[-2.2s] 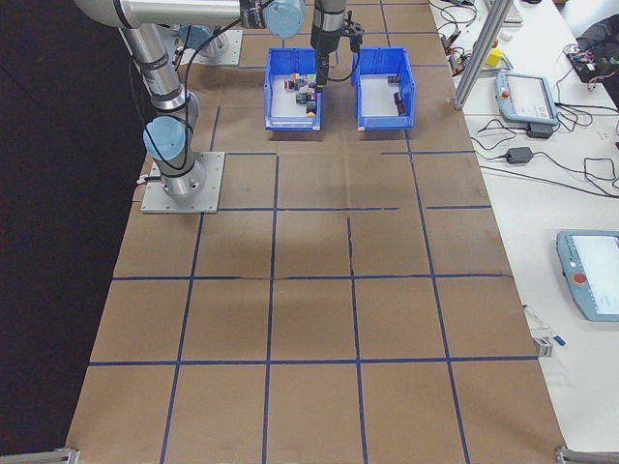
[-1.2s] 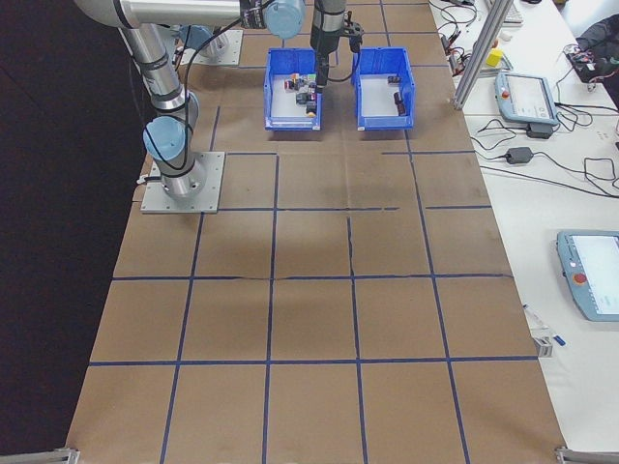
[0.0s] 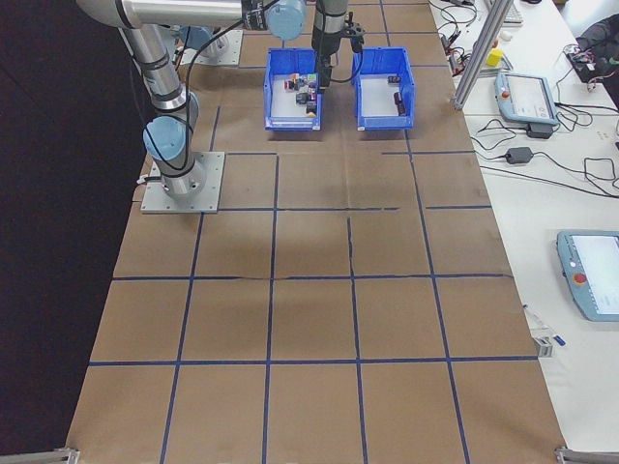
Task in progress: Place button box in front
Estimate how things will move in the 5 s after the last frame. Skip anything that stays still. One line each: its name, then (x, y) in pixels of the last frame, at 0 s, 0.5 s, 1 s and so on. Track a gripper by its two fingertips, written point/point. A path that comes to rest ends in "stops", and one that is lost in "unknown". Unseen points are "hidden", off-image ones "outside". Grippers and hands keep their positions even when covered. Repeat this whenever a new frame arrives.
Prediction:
blue bin with black parts: (384, 88) (384, 88) (384, 88) (384, 88) (384, 88) (384, 88) (384, 88) (386, 87) (390, 85) (394, 83) (402, 106)
robot's left gripper: outside outside outside (237, 8)/(259, 14) (235, 23)/(259, 26) (248, 37)/(271, 39) (253, 48)/(275, 48) (256, 64)/(278, 64) (263, 75)/(284, 74) (269, 83)/(275, 84) (269, 85)/(269, 85)
robot's right gripper: (318, 74)/(320, 94) (323, 77)/(333, 96) (332, 88)/(352, 103) (347, 80)/(372, 90) (359, 57)/(385, 61) (355, 55)/(379, 57) (347, 69)/(370, 71) (352, 79)/(360, 80) (358, 78)/(360, 78) (369, 69)/(371, 69) (384, 87)/(386, 87)

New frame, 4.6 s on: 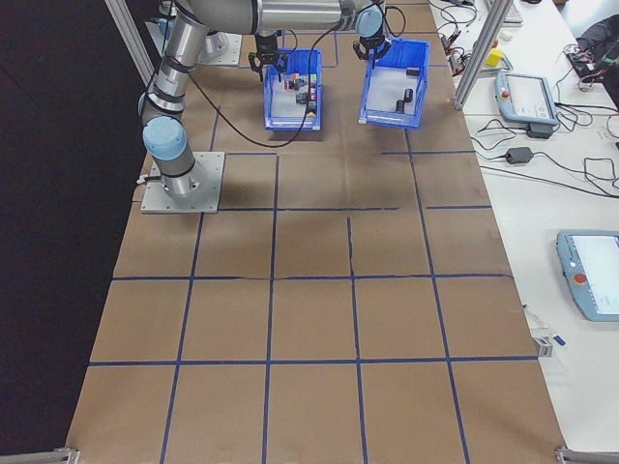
blue bin with coloured buttons: (293, 88) (302, 85) (312, 82) (340, 83) (368, 83) (394, 84) (390, 89) (385, 93) (381, 97) stops
blue bin with black parts: (395, 83) (403, 109) (409, 134) (396, 142) (383, 150) (370, 159) (365, 160) (360, 161) (351, 160) (332, 153) (312, 146)
robot's left gripper: (270, 84)/(274, 84) (270, 84)/(270, 84) (286, 67)/(286, 67) (315, 56)/(315, 56) (356, 72)/(356, 72) (367, 83)/(367, 83) (355, 88)/(365, 87) (350, 81)/(373, 79) (344, 53)/(367, 56) outside/(354, 8) outside
robot's right gripper: (371, 69)/(373, 69) (385, 91)/(387, 91) (375, 117)/(377, 117) (347, 132)/(350, 132) (334, 141)/(337, 141) (334, 142)/(336, 142) (330, 144)/(333, 144) (329, 145)/(331, 145) (315, 143)/(318, 143) (290, 142)/(292, 142) (281, 128)/(283, 128)

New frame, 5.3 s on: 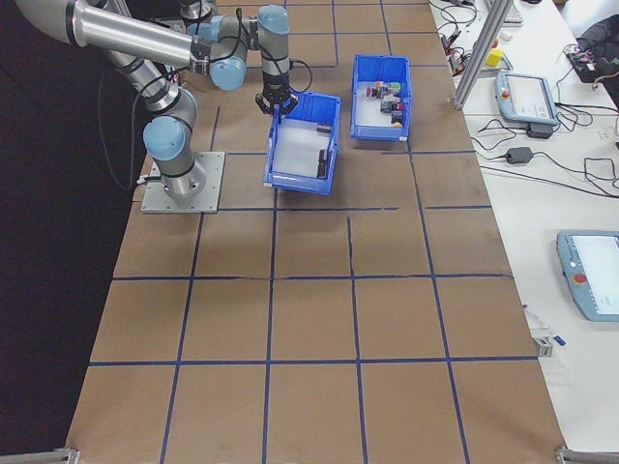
blue bin with black parts: (303, 142) (299, 126) (296, 109) (292, 102) (289, 102) stops
robot's right gripper: (277, 124)/(279, 124) (274, 111)/(277, 111) (272, 94)/(274, 93) (266, 90)/(269, 90) (255, 90)/(275, 88) (256, 87)/(279, 85) (256, 69)/(281, 68) (273, 69)/(299, 71) (300, 79)/(324, 87) (313, 76)/(327, 92) (312, 74)/(314, 94)

